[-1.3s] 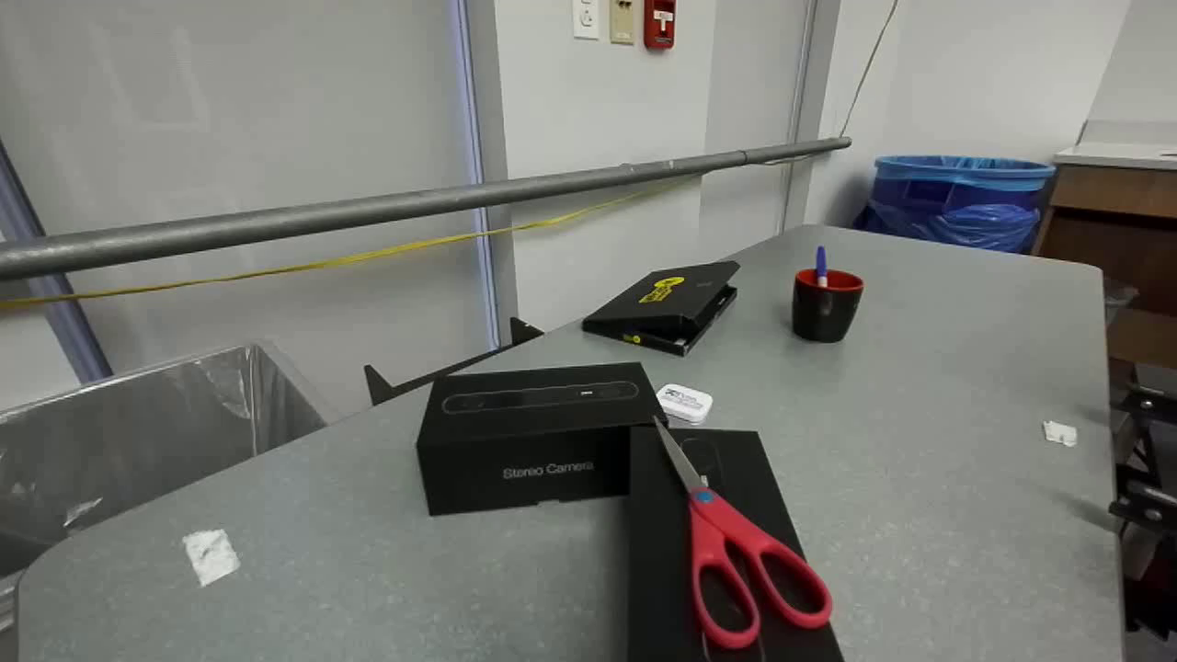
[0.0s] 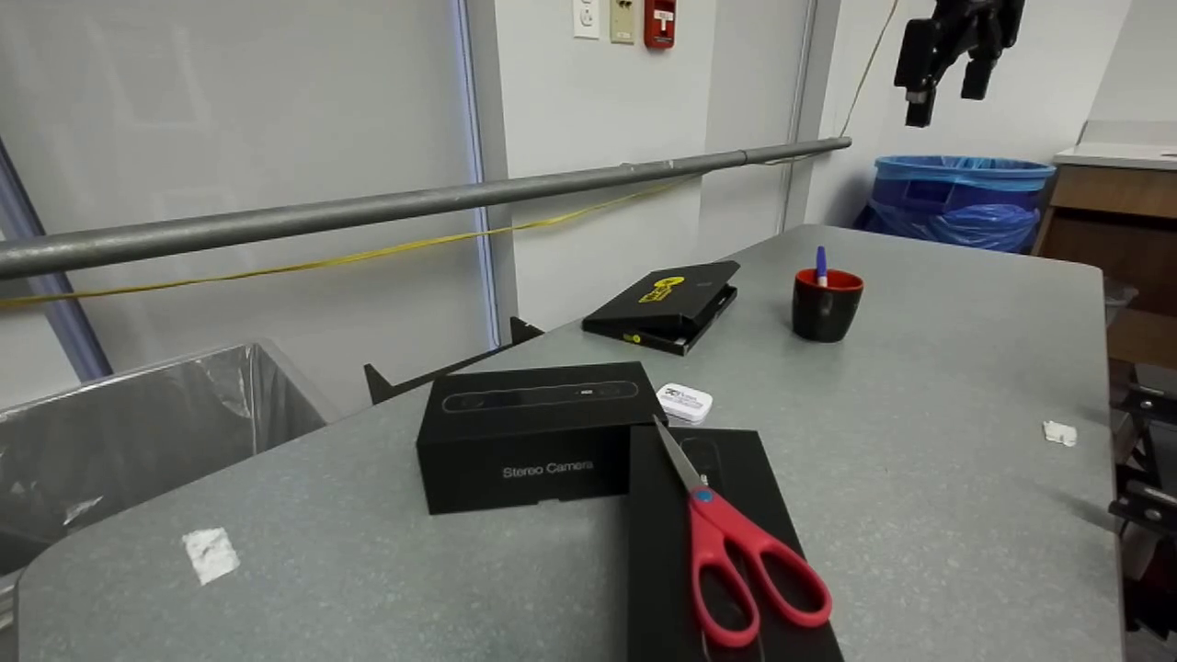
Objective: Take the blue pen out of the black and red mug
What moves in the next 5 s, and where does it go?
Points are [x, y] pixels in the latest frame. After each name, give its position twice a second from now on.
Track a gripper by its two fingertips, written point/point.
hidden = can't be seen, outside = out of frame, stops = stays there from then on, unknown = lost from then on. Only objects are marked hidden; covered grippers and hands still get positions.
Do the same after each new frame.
blue-capped marker pen: [824, 289] [824, 289] [824, 289] [824, 289] [824, 289] [824, 289] [824, 289] [824, 289] [827, 289] [843, 282] [861, 273]
black two-finger gripper: [918, 125]/[973, 97] [907, 130]/[965, 103] [829, 206]/[901, 191] [824, 219]/[894, 206] [819, 232]/[887, 220] [810, 242]/[876, 234] [798, 251]/[862, 247] [805, 262]/[842, 259] [815, 261]/[828, 259] [823, 250]/[834, 247] [831, 238]/[844, 232]

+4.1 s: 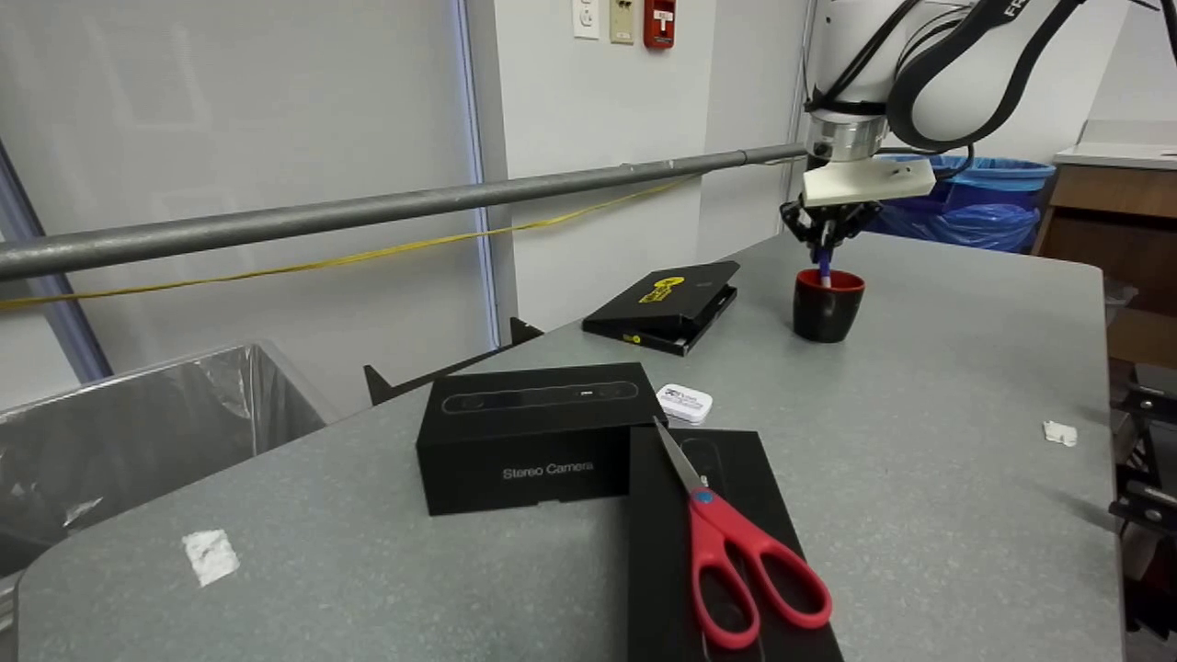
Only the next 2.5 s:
blue-capped marker pen: [828, 289] [845, 280] [863, 272] [877, 285] [882, 340] [886, 395]
black two-finger gripper: [816, 261]/[826, 259] [824, 249]/[835, 245] [832, 236]/[845, 230] [833, 247]/[848, 237] [821, 303]/[837, 287] [810, 358]/[827, 337]

